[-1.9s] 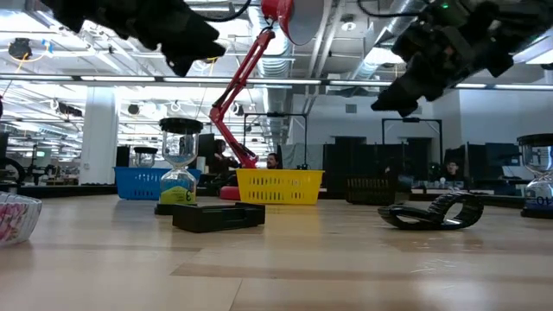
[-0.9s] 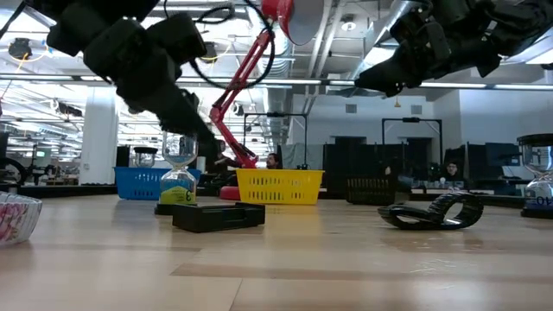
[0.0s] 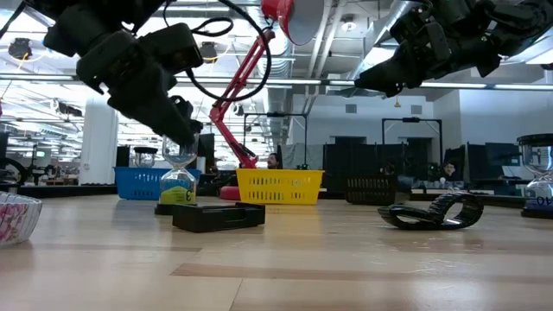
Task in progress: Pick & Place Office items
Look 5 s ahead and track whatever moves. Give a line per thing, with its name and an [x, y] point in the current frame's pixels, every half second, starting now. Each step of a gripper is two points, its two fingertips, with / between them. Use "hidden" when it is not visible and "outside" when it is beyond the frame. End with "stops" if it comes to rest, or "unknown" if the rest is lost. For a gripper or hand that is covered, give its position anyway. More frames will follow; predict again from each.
hourglass with yellow sand: [179, 167] [179, 167] [181, 167] [180, 158] [180, 149] [184, 162] [177, 171] stops
robot's left gripper: [206, 154]/[192, 146] [205, 155]/[191, 148] [204, 153]/[196, 149] [214, 101]/[215, 92] [184, 114]/[196, 111] [191, 147]/[203, 146] [189, 161]/[203, 162] [192, 146]/[207, 147] [209, 104]/[220, 99] [219, 96]/[226, 89] [219, 95]/[226, 89]
robot's right gripper: [359, 77]/[354, 83] [359, 77]/[354, 83] [359, 78]/[354, 83] [359, 78]/[354, 83] [359, 77]/[354, 83] [359, 77]/[354, 83] [359, 77]/[354, 83] [354, 92]/[350, 97] [332, 83]/[330, 88] [319, 77]/[316, 80] [344, 60]/[330, 72]

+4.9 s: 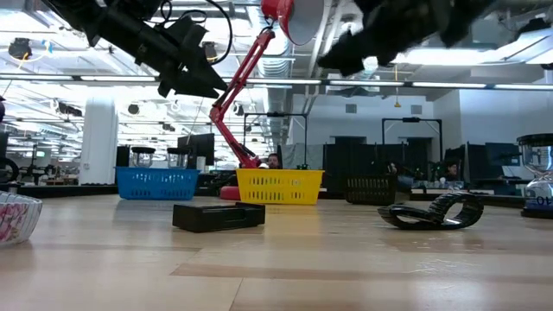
black wristwatch: [431, 212] [431, 212] [428, 212] [418, 210] [402, 207] [406, 209] [405, 209] [392, 205] [310, 153] [284, 177] [282, 192]
robot's right gripper: [331, 54]/[319, 63] [424, 90]/[395, 113] [464, 203]/[434, 205] [462, 211]/[441, 212] [439, 206]/[429, 208] [426, 193]/[404, 200] [428, 197]/[413, 201] [408, 187]/[401, 190] [292, 106]/[292, 108] [290, 159]/[291, 159] [286, 162]/[289, 161]

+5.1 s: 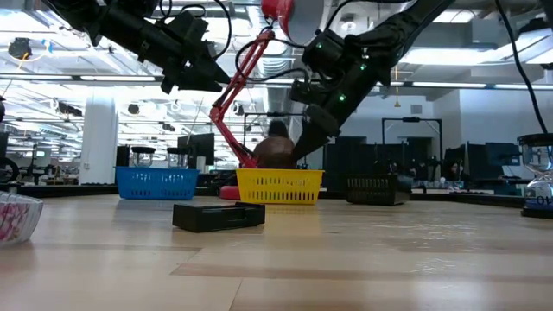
black rectangular stapler: [219, 217] [219, 217] [219, 217] [219, 217] [217, 217] [219, 216] [222, 216] [225, 216] [241, 205] [279, 154] [308, 127]
robot's right gripper: [289, 160]/[291, 159] [276, 136]/[273, 136] [256, 81]/[240, 91] [197, 149]/[187, 158] [207, 200]/[196, 201] [203, 182]/[189, 185] [229, 213]/[209, 211] [243, 227]/[223, 221] [258, 218]/[247, 217] [297, 160]/[287, 156] [342, 125]/[332, 120]

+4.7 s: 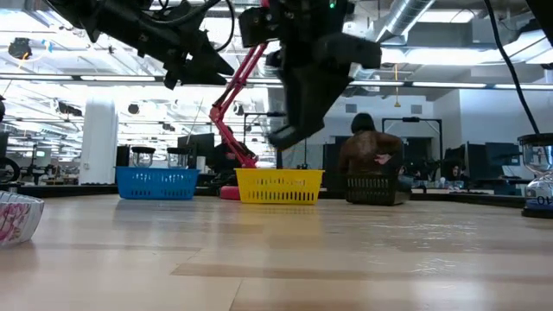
black rectangular stapler: [295, 133] [317, 124] [339, 114] [340, 112] [334, 112] [337, 89] [363, 81] [384, 140] [380, 182] [378, 189] [378, 189]
robot's left gripper: [227, 81]/[233, 73] [227, 81]/[233, 74] [227, 80]/[233, 72] [219, 96]/[224, 89] [212, 105]/[217, 98] [219, 96]/[224, 88] [221, 91]/[227, 83] [225, 84]/[231, 75] [227, 80]/[233, 71] stops
robot's right gripper: [306, 136]/[294, 131] [345, 124]/[336, 117] [343, 116]/[344, 110] [351, 120]/[354, 116] [350, 119]/[354, 116] [335, 90]/[337, 90] [372, 80]/[373, 83] [384, 151]/[388, 151] [380, 182]/[387, 182] [371, 182]/[382, 183] [371, 181]/[382, 182]

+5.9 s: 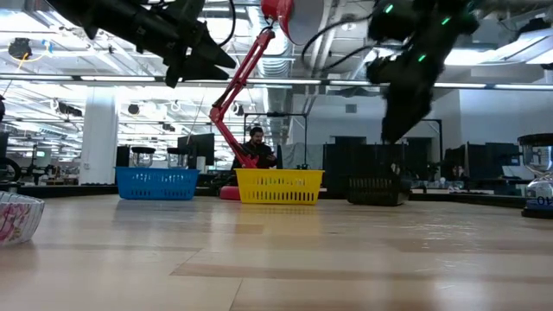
hourglass with blue sand: [541, 175] [543, 176] [545, 176] [546, 176] [548, 176] [551, 176] [538, 172] [479, 170] [391, 171] [303, 171] [267, 171]
robot's left gripper: [229, 76]/[235, 67] [229, 75]/[235, 66] [231, 70]/[237, 60] [231, 70]/[237, 60] [231, 70]/[237, 60] [231, 70]/[237, 60] [231, 68]/[238, 58] [234, 60]/[240, 50] [216, 23]/[220, 13] [202, 29]/[206, 20] [204, 32]/[207, 23]
robot's right gripper: [383, 141]/[388, 144] [497, 115]/[499, 123] [530, 140]/[526, 141] [544, 145]/[541, 145] [544, 146]/[551, 143] outside [548, 156]/[551, 156] [445, 105]/[449, 122] [283, 68]/[286, 81] [272, 135]/[269, 140] [272, 153]/[266, 156]

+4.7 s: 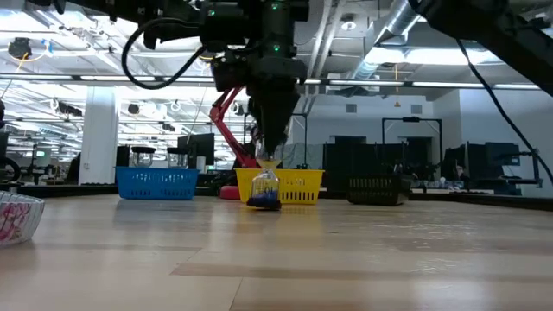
hourglass with blue sand: [268, 171] [267, 171] [269, 172] [270, 172] [270, 172] [270, 172] [270, 172] [270, 172] [269, 172] [265, 166] [251, 141]
robot's left gripper: [204, 32]/[207, 23] [204, 32]/[207, 23] [204, 34]/[207, 25] [200, 50]/[203, 40] [214, 56]/[215, 43] [260, 97]/[263, 91] [287, 116]/[291, 108] [288, 139]/[293, 134] [286, 147]/[288, 140] [286, 147]/[287, 142] [250, 109]/[256, 106]
robot's right gripper: [271, 152]/[267, 155] [271, 151]/[266, 155] [298, 106]/[293, 115] [331, 55]/[322, 70] [350, 102]/[335, 108] [320, 118]/[320, 124] [293, 137]/[296, 142] [288, 124]/[290, 128] stops

